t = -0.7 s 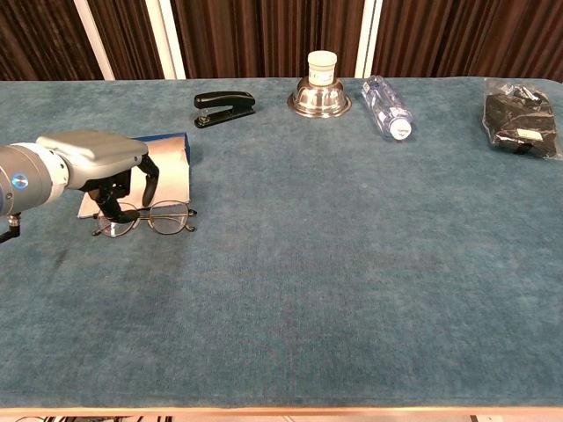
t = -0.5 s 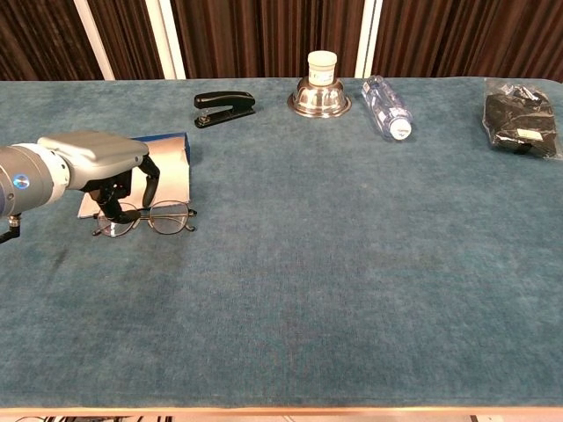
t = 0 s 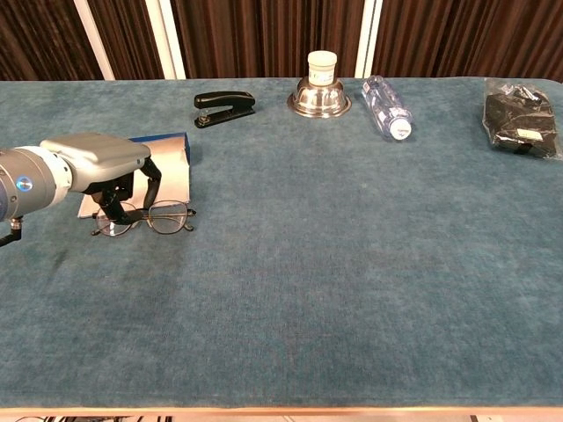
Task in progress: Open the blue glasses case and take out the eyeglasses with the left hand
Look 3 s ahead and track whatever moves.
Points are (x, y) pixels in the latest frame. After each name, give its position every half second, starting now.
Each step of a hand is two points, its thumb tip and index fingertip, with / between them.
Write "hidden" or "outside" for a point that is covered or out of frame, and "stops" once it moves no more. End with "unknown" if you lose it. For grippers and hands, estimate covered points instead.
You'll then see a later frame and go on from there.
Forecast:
wire-framed eyeglasses: (143, 218) (144, 219) (163, 211) (205, 210) (243, 206) (249, 209) (249, 209)
robot hand: (141, 215)/(146, 208) (143, 212)/(147, 209) (159, 203)/(163, 200) (200, 202)/(204, 199) (237, 201)/(243, 193) (239, 202)/(252, 172) (212, 168)/(231, 127)

